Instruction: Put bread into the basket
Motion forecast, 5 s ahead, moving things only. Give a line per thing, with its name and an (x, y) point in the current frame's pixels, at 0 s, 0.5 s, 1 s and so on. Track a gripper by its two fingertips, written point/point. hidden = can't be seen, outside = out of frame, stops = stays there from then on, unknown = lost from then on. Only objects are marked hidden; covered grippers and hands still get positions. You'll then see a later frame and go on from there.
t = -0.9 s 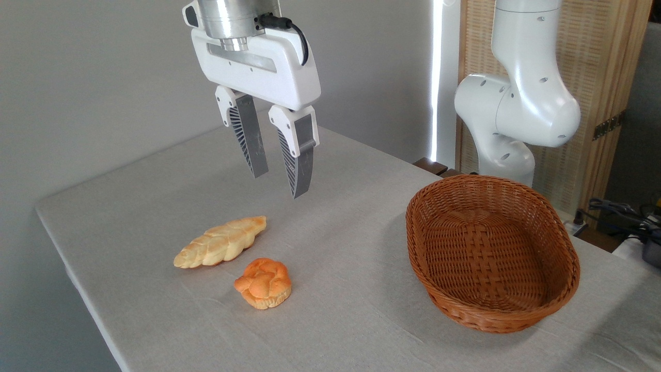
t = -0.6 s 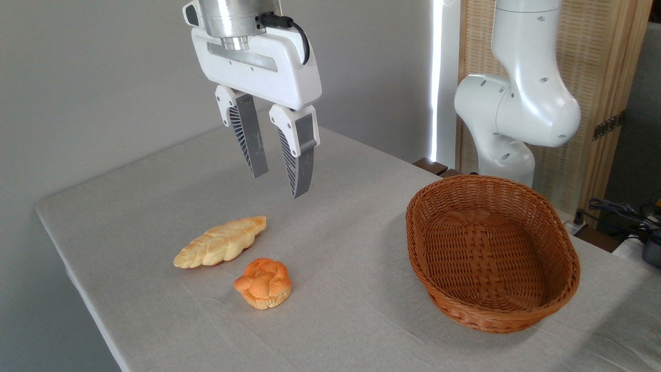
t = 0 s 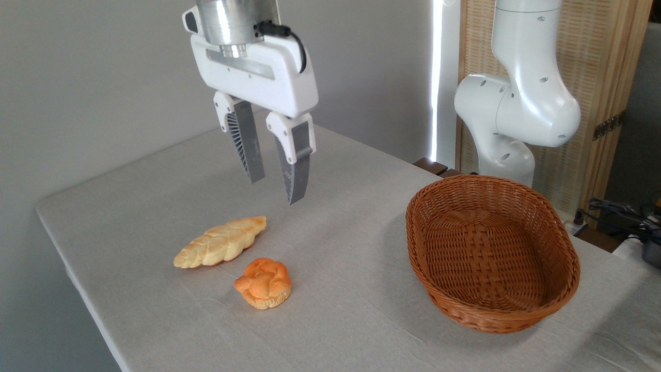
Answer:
round orange bread bun: (263, 283) (263, 283) (262, 284) (259, 284) (260, 284) (279, 269) (409, 208) (451, 200) (456, 210) (464, 225) (464, 225)
robot gripper: (258, 181)/(296, 203) (260, 214)/(291, 238) (260, 266)/(285, 288) (256, 272)/(275, 293) (258, 274)/(273, 290) (278, 258)/(290, 269) (409, 198)/(417, 208) (449, 194)/(455, 206) (450, 195)/(457, 211) (437, 181)/(452, 212) (373, 157)/(395, 185)

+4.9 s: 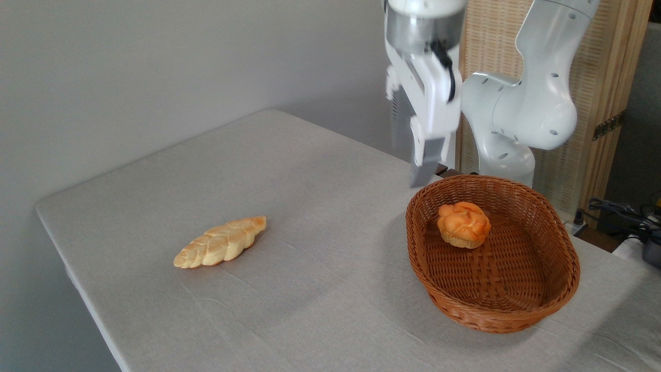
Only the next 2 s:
robot gripper: (401, 158)/(419, 186) (262, 153)/(296, 179) (256, 159)/(290, 183) (249, 165)/(285, 188) (244, 169)/(280, 191)

